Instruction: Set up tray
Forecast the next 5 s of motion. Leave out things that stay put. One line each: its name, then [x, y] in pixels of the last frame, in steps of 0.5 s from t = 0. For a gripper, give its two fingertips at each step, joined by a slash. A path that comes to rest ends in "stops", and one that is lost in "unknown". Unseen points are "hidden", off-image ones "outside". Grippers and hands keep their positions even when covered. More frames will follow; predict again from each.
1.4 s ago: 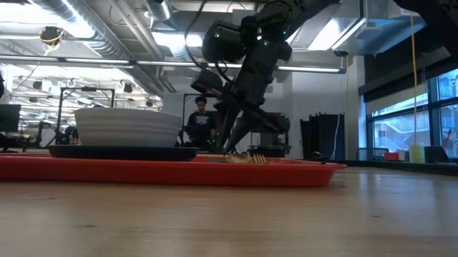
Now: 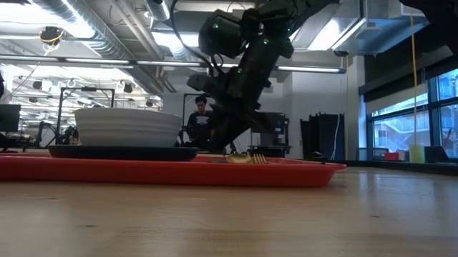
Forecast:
gold spoon: [240, 158] [240, 158] [241, 158] [242, 158] [244, 158] [246, 158] [250, 158] [250, 158] [250, 158] [250, 158] [256, 159]
gold fork: [260, 159] [260, 159] [261, 159] [262, 159] [265, 159] [267, 159] [270, 159] [270, 159] [270, 159] [271, 159] [278, 159]
copper-coloured knife: [218, 161] [219, 161] [220, 161] [222, 161] [224, 161] [227, 161] [230, 161] [230, 161] [230, 161] [232, 161] hidden
robot's right gripper: [215, 150]/[215, 150] [212, 158]/[212, 158] [213, 162]/[213, 162] [208, 159]/[208, 159] [211, 163]/[211, 163] [214, 164]/[214, 164] [217, 163]/[217, 163] [215, 154]/[215, 154] [218, 155]/[218, 155] [219, 160]/[219, 160] [228, 165]/[228, 165]

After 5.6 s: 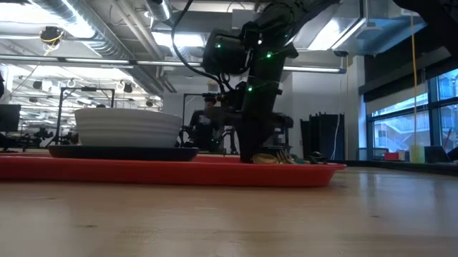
gold spoon: [265, 158] [263, 159] [263, 159] [263, 159] [263, 159] [263, 159] [259, 159] [252, 158] [249, 158] stops
gold fork: [285, 158] [283, 158] [283, 158] [283, 158] [283, 158] [283, 158] [279, 158] [272, 159] [269, 159] stops
robot's right gripper: [243, 162]/[243, 162] [238, 154]/[238, 154] [222, 142]/[231, 145] [220, 145]/[241, 150] [222, 156]/[237, 160] [226, 157]/[241, 161] [221, 165]/[236, 169] [222, 166]/[228, 168] [222, 167]/[226, 168] [221, 166]/[223, 167] [221, 166]/[221, 166]

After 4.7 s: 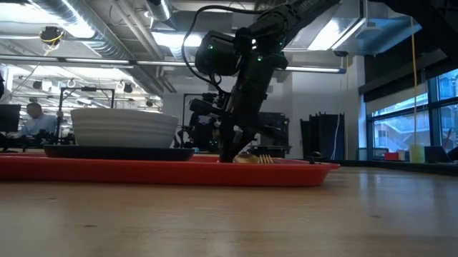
robot's right gripper: [221, 166]/[222, 167] [221, 166]/[221, 166] [217, 164]/[223, 167] [209, 131]/[216, 133] [268, 137]/[269, 137] [243, 158]/[243, 156] [241, 172]/[240, 170] [224, 167]/[226, 166] [190, 138]/[195, 142] [190, 138]/[197, 143] [195, 143]/[205, 146]

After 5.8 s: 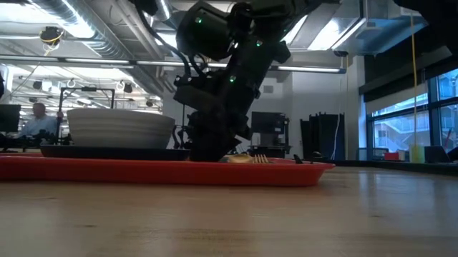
red tray: [153, 171] [151, 171] [150, 171] [150, 171] [150, 171] [150, 171] [149, 171] [147, 171] stops
white ribbed bowl: [120, 129] [106, 127] [103, 127] [103, 127] [103, 127] [103, 127] [98, 127] [85, 126] [72, 125] [67, 125] [67, 125]
black plate: [114, 153] [97, 152] [94, 152] [94, 152] [94, 152] [94, 152] [89, 152] [78, 152] [67, 151] [63, 151] [63, 151]
robot's right gripper: [194, 176]/[201, 177] [191, 171]/[192, 172] [187, 160]/[187, 160] [184, 149]/[186, 150] [190, 153]/[204, 156] [190, 152]/[200, 152] [197, 183]/[205, 181] [191, 173]/[192, 173] [195, 141]/[196, 141] [214, 142]/[216, 142] [220, 164]/[222, 165]

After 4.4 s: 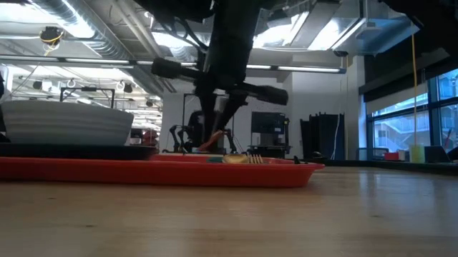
copper-coloured knife: [208, 143] hidden hidden hidden [217, 161] stops
robot's left gripper: [154, 14]/[153, 12] [154, 14]/[153, 12] [154, 14]/[153, 12] [154, 14]/[153, 12] [153, 13]/[152, 11] [137, 4]/outside outside outside [116, 24]/[116, 24] [118, 49]/[118, 49] [126, 74]/[126, 74]
robot's right gripper: [207, 141]/[209, 142] [217, 159]/[219, 160] [220, 170]/[223, 171] [212, 170]/[227, 173] [228, 118]/[246, 120] [252, 76]/[254, 77] [306, 33]/[305, 36] [348, 12]/[346, 17] [360, 29]/[357, 33] [369, 26]/[366, 30] [366, 35]/[363, 39]

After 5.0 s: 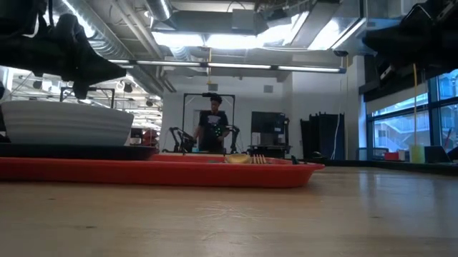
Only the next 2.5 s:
robot's right gripper: [366, 35]/[363, 39] [363, 57]/[361, 60] [362, 62]/[360, 65] stops

